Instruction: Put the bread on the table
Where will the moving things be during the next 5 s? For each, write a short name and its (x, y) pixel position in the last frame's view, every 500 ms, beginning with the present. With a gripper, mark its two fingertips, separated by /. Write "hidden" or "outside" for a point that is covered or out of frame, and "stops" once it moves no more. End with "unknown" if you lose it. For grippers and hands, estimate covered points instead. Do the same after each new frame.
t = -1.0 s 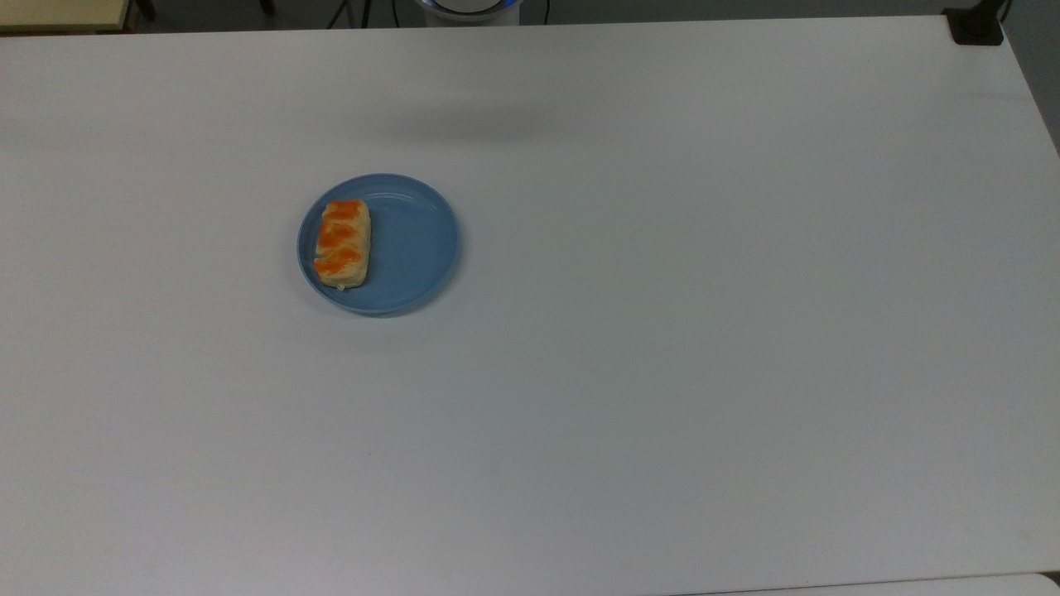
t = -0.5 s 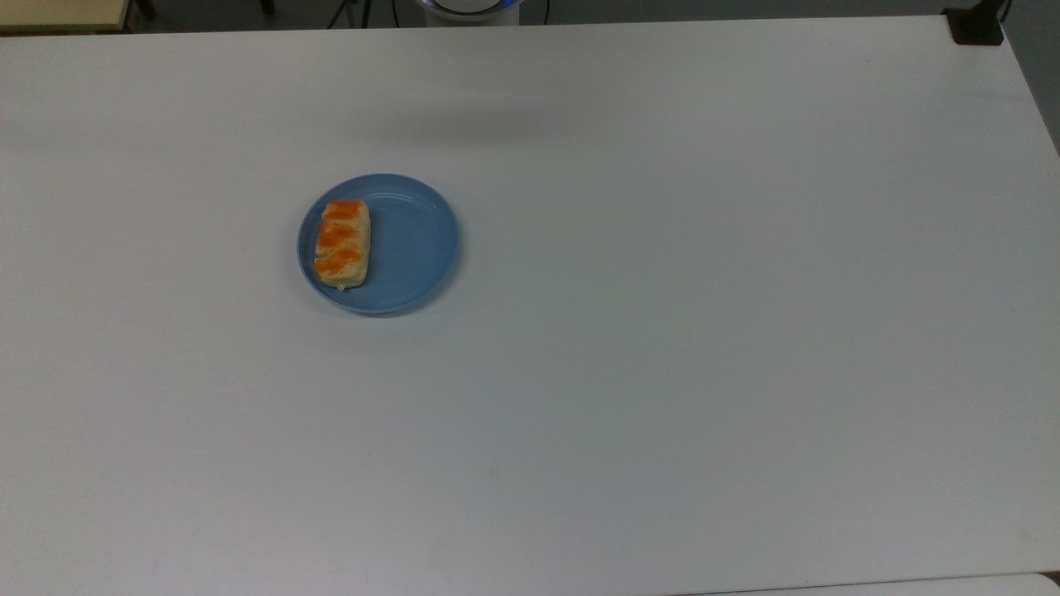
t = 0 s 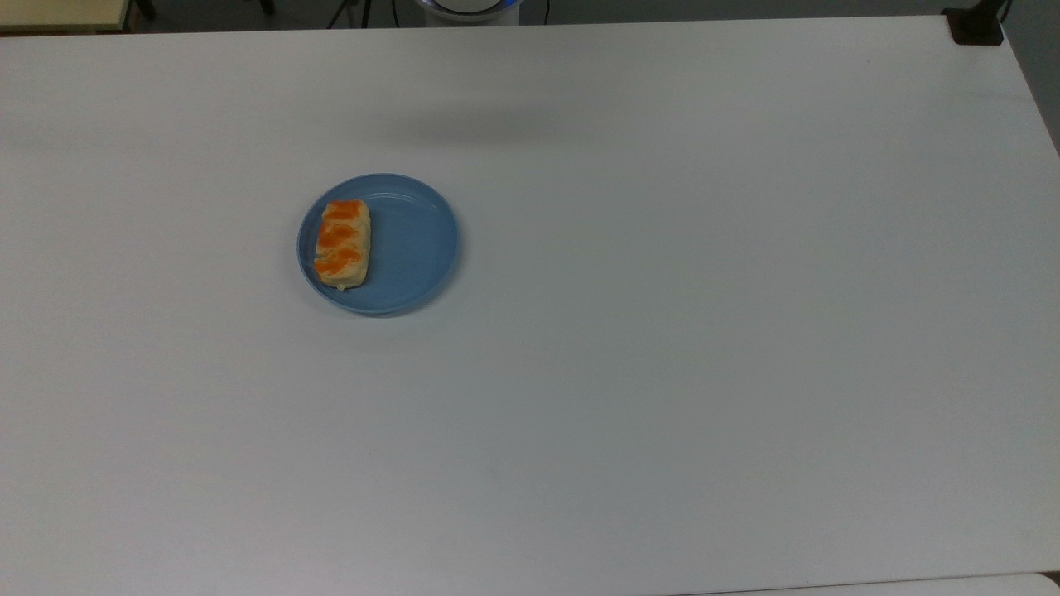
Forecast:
golden bread roll: (343, 243) (343, 243) (343, 243) (343, 243) (343, 243) (343, 243) (343, 243) (345, 245) (350, 252) (359, 275) (378, 312)
gripper: outside/(348, 2) (255, 5)/(350, 8) (255, 5)/(350, 8) (254, 2)/(348, 5) (269, 26)/(357, 29) (283, 128)/(363, 132) (295, 187)/(370, 192) (310, 215)/(381, 219) (342, 241)/(383, 243) (338, 242)/(353, 243) (373, 292)/(383, 293)

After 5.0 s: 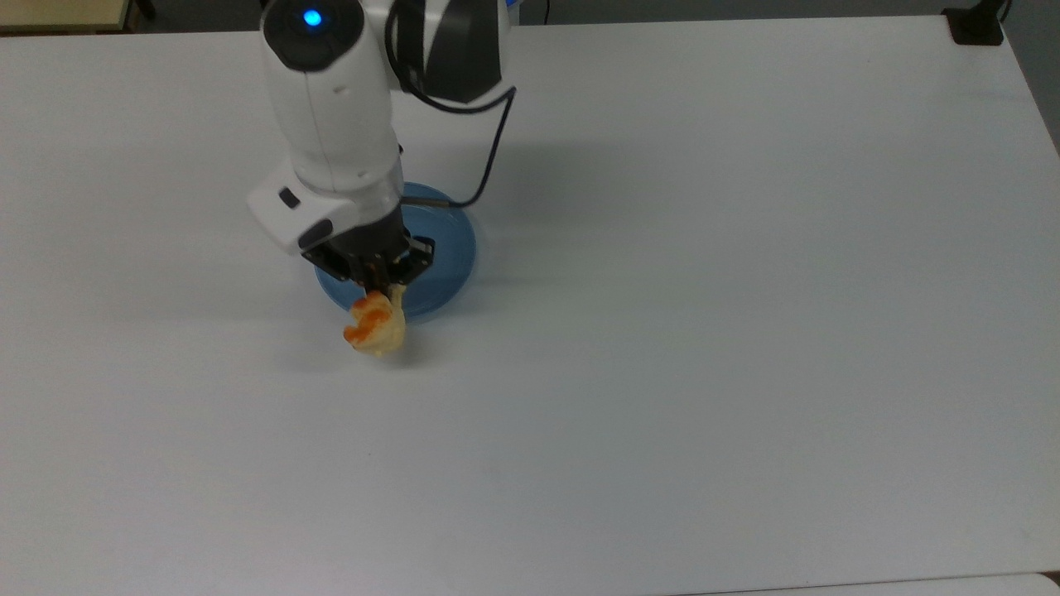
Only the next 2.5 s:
golden bread roll: (378, 311) (399, 368) (413, 383) stops
gripper: (373, 292)/(383, 292) (396, 351)/(406, 352) (410, 370)/(426, 371) (371, 361)/(445, 368) (328, 303)/(409, 317) (281, 95)/(371, 114)

